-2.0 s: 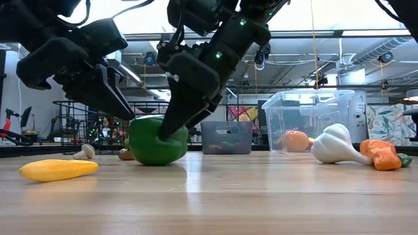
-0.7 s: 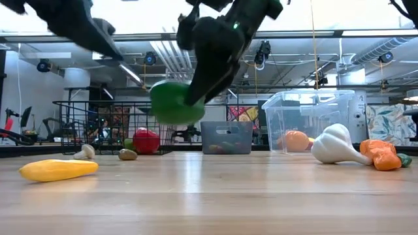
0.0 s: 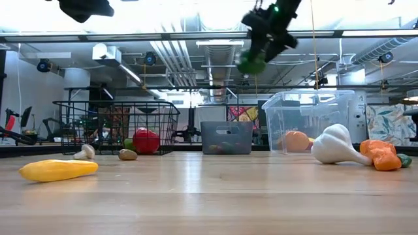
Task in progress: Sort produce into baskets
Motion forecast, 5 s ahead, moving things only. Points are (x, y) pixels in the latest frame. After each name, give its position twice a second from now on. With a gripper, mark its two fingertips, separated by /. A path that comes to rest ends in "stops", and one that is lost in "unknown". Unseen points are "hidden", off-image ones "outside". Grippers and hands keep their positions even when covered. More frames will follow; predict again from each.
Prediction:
green bell pepper: (251, 63) (295, 91) (297, 102) (300, 113) (300, 118) (302, 123) (305, 127) stops
robot's left gripper: (112, 12)/(107, 6) (113, 18)/(108, 12) (113, 18)/(108, 12) (114, 22)/(109, 17) (114, 23)/(109, 17) (114, 23)/(109, 17) (114, 23)/(109, 17) (107, 35)/(102, 29) (61, 59)/(55, 46) (59, 102)/(55, 94) (74, 125)/(70, 114)
robot's right gripper: (252, 62)/(263, 65) (292, 89)/(306, 87) (308, 100)/(319, 99) (303, 114)/(315, 112) (297, 116)/(309, 115) (297, 116)/(309, 115) (292, 108)/(305, 108) (277, 71)/(290, 74) (269, 48)/(281, 53) (262, 48)/(273, 53) (261, 48)/(272, 53)

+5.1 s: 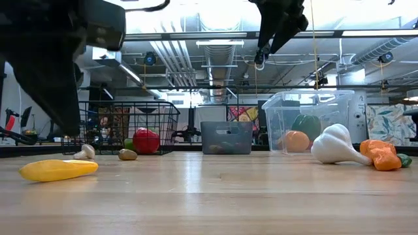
yellow squash: (58, 170) (58, 170) (61, 166) (102, 80) (137, 1) (156, 1) (161, 0) (167, 6) (190, 39) (213, 71) hidden
robot's left gripper: (72, 134)/(70, 126) (66, 169)/(64, 174) (68, 168)/(67, 170) (109, 80)/(109, 80) outside outside outside outside (168, 1)/outside (131, 56)/(132, 41) (131, 61)/(133, 46)
robot's right gripper: (261, 48)/(271, 53) (262, 48)/(271, 53) (263, 51)/(272, 56) (252, 67)/(259, 70) outside outside outside outside outside (203, 58)/(203, 59) (217, 93)/(217, 93)

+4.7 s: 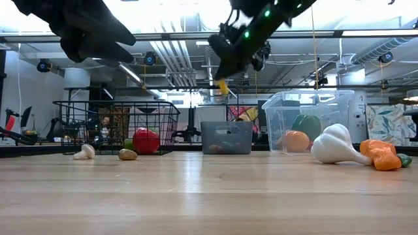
robot's left gripper: (131, 59)/(132, 43) (131, 61)/(133, 46) (131, 62)/(133, 47) (131, 62)/(133, 47) (132, 61)/(132, 48) (134, 58)/(130, 50) (117, 28)/(107, 10) (122, 24)/(117, 7) (123, 30)/(120, 15) stops
robot's right gripper: (216, 79)/(216, 79) (218, 95)/(218, 95) (217, 95)/(219, 95) (215, 93)/(220, 94) (219, 61)/(220, 68) (300, 56)/(301, 67) (364, 61)/(365, 69) (333, 83)/(340, 89) (333, 109)/(342, 109) (332, 132)/(341, 129) (325, 157)/(336, 152)

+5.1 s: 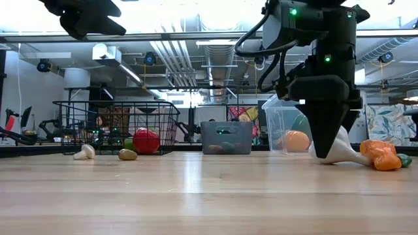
white garlic bulb: (336, 146) (309, 129) (274, 103) (228, 55) (262, 67) (296, 79) (311, 98) (320, 119) (325, 140) (321, 141) (321, 141)
robot's right gripper: (323, 157)/(335, 152) (320, 152)/(329, 150) (257, 98)/(268, 107) (210, 49)/(221, 60) (265, 72)/(275, 68) (294, 86)/(303, 81) (299, 90)/(307, 85) (301, 93)/(310, 87) (299, 94)/(309, 87) (285, 64)/(298, 64) (288, 29)/(297, 45)

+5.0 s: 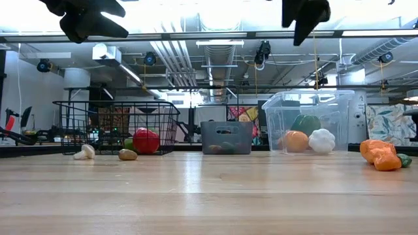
round red fruit: hidden hidden hidden hidden hidden hidden hidden (371, 65) (292, 42) (214, 20) (165, 8)
robot's left gripper: (126, 33)/(124, 15) (127, 33)/(124, 16) (127, 32)/(124, 17) (127, 32)/(124, 17) (127, 32)/(124, 17) (127, 32)/(124, 17) (127, 32)/(124, 16) (128, 30)/(125, 14) (122, 28)/(112, 6) outside (124, 14)/outside
robot's right gripper: (288, 29)/(297, 45) (338, 18)/(347, 37) outside outside outside outside outside (343, 50)/(326, 72) (207, 25)/(210, 38) outside/(165, 5) outside/(162, 1)

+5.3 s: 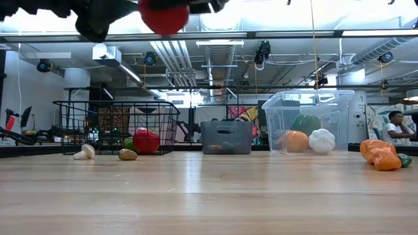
round red fruit: (164, 10) (179, 40) (179, 40) (183, 48) (184, 42) (183, 35) (184, 35) (186, 37) (185, 36) (190, 64) (206, 134)
robot's left gripper: (137, 4)/outside (157, 36)/(157, 28) (158, 36)/(160, 27) (156, 24)/(154, 10) (144, 28)/outside (156, 33)/outside (164, 41)/(174, 5) (172, 45)/(185, 13) (177, 48)/(189, 14) (177, 48)/(189, 16) (170, 35)/(180, 3)
robot's right gripper: (153, 11)/(163, 17) (169, 42)/(178, 44) (169, 42)/(177, 45) (176, 52)/(181, 50) (174, 50)/(184, 41) (173, 42)/(183, 33) (173, 42)/(183, 33) (174, 44)/(184, 35) (175, 46)/(184, 36) (173, 45)/(183, 35) (178, 48)/(187, 38)

